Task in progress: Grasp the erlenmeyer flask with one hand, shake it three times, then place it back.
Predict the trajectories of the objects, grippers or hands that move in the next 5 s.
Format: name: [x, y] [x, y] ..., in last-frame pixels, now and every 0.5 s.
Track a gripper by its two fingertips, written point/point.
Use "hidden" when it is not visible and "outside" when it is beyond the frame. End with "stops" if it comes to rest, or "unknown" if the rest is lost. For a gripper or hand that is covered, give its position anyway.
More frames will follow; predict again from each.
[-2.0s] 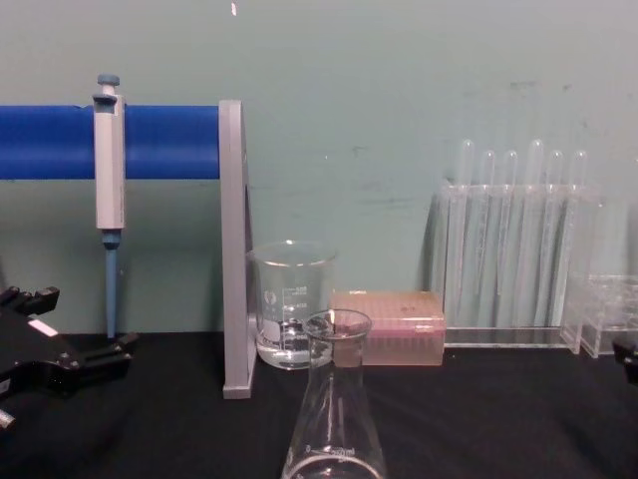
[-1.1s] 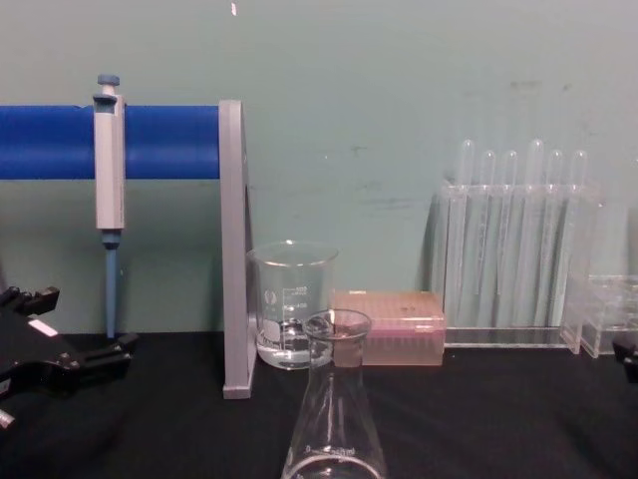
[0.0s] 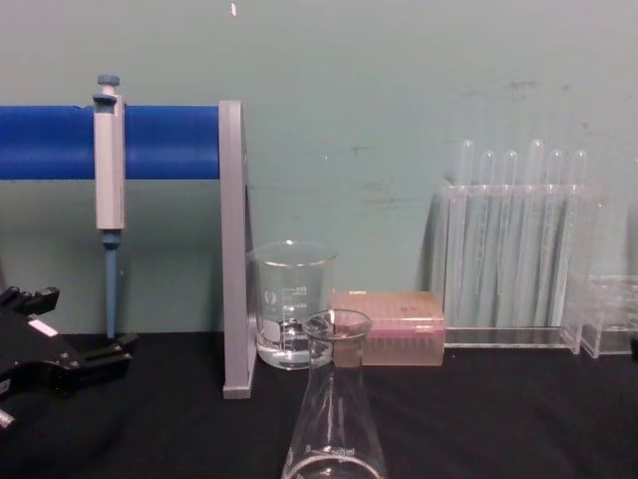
robot's right gripper: outside [594, 363]/outside [522, 384]/[570, 321] [464, 403]/[506, 335] [408, 407]/[446, 340] [364, 386]/[402, 323] [336, 378]/[374, 319] [309, 377]/[349, 319] [294, 377]/[334, 320] stops

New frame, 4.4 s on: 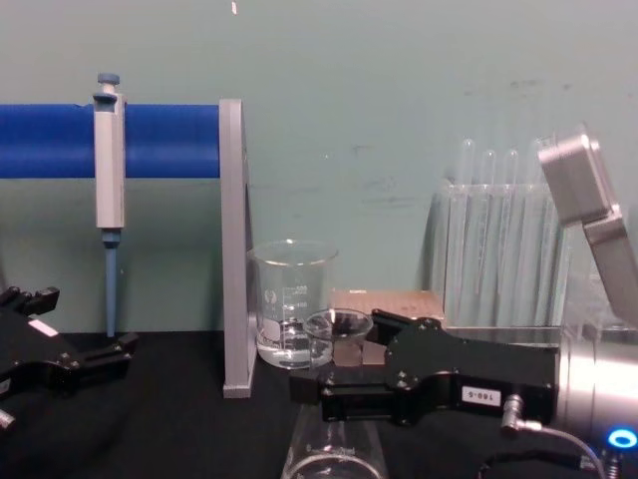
glass erlenmeyer flask: [335, 433] [335, 433] [335, 433] [335, 433] [339, 429] [339, 429] [337, 393] [366, 307] [351, 302] [336, 296] [321, 290]
robot's right gripper: [292, 377]/[333, 322] [292, 379]/[334, 323] [292, 378]/[334, 323] [295, 371]/[328, 328] [303, 362]/[322, 336] [303, 362]/[322, 336] [306, 317]/[325, 295] [341, 221]/[364, 204] [372, 188]/[397, 175] [370, 183]/[395, 171] [288, 197]/[315, 181]

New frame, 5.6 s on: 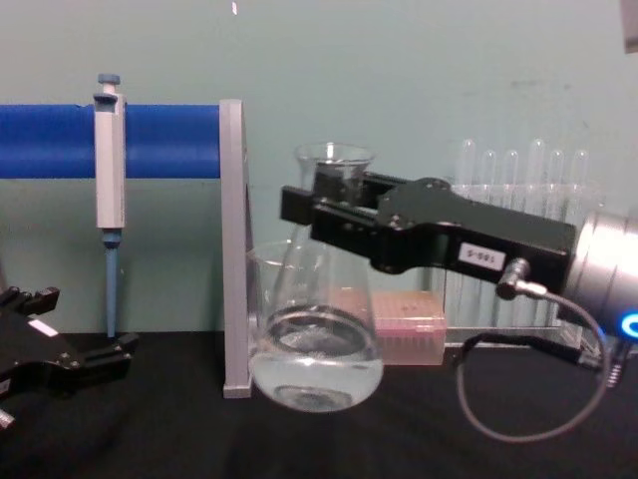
glass erlenmeyer flask: [322, 288] [464, 249] [598, 244] [529, 250] [388, 279] [353, 278] [467, 256] [586, 255] [514, 266] [409, 286] [381, 308]
robot's right gripper: [289, 195]/[317, 178] [440, 162]/[469, 149] [580, 157]/[611, 146] [505, 163]/[533, 152] [334, 183]/[361, 168] [292, 191]/[320, 175] [457, 162]/[485, 150] [582, 168]/[612, 156] [479, 178]/[507, 167] [361, 197]/[387, 183] [347, 213]/[373, 198]

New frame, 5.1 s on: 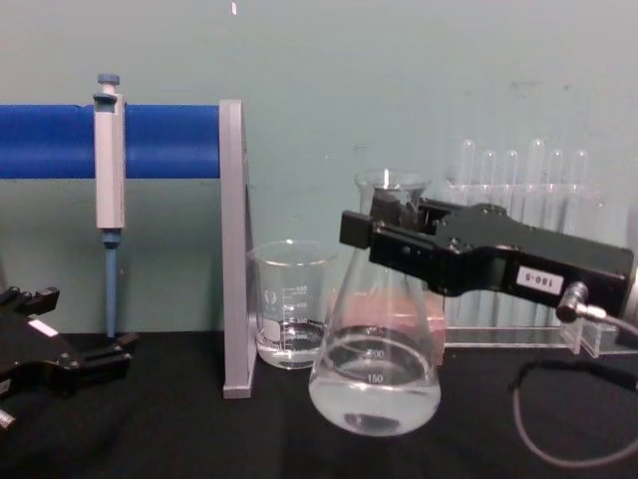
glass erlenmeyer flask: [380, 312] [385, 368] [386, 407] [383, 430] [383, 436] [383, 443] stops
robot's right gripper: [347, 221]/[372, 205] [347, 283]/[371, 264] [348, 328]/[371, 308] [345, 352]/[366, 332] [345, 362]/[366, 342] [345, 372]/[367, 352] [346, 376]/[368, 355] [346, 378]/[368, 357] [338, 393]/[376, 356] [334, 394]/[381, 348] [335, 392]/[382, 347]

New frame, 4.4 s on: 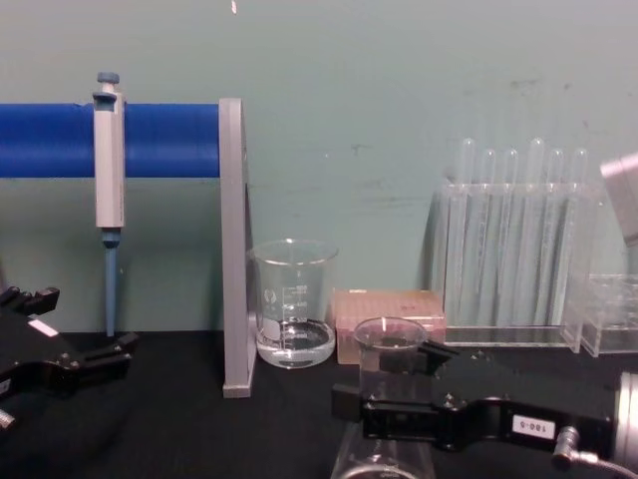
robot's right gripper: [334, 395]/[381, 349] [334, 392]/[382, 347] [347, 399]/[393, 352] [431, 406]/[475, 361] [530, 335]/[589, 306] [518, 320]/[583, 300] [508, 338]/[573, 319] stops

